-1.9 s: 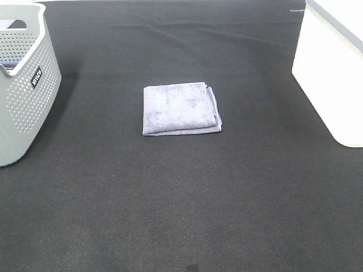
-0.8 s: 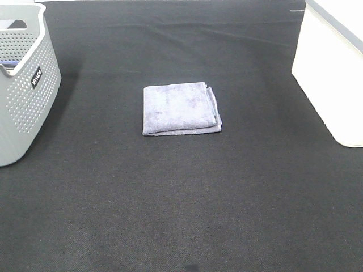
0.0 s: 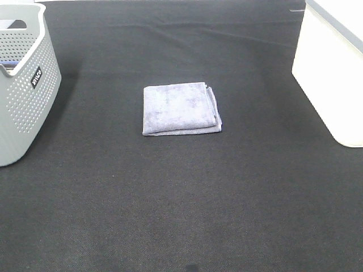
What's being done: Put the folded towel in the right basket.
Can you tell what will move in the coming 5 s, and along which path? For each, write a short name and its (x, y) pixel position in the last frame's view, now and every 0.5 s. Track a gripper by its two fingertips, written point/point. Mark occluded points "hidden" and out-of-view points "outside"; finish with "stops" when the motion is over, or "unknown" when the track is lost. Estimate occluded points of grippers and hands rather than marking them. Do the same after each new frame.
black robot gripper: outside outside outside outside outside outside outside outside (249, 33)/(285, 37) (220, 70)/(250, 78) (203, 94)/(230, 104)

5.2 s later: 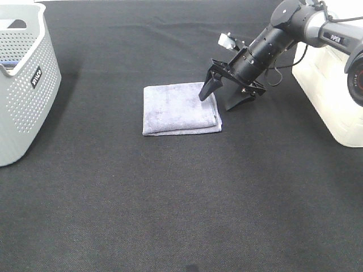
folded lavender towel: (181, 109) (181, 109) (187, 103) (196, 92) (246, 30) (279, 2) hidden hidden hidden hidden hidden
black robot gripper: (201, 100)/(227, 109) (193, 101)/(219, 109) (199, 93)/(215, 97) (207, 80)/(214, 79) (237, 24)/(242, 22) outside outside outside outside outside outside

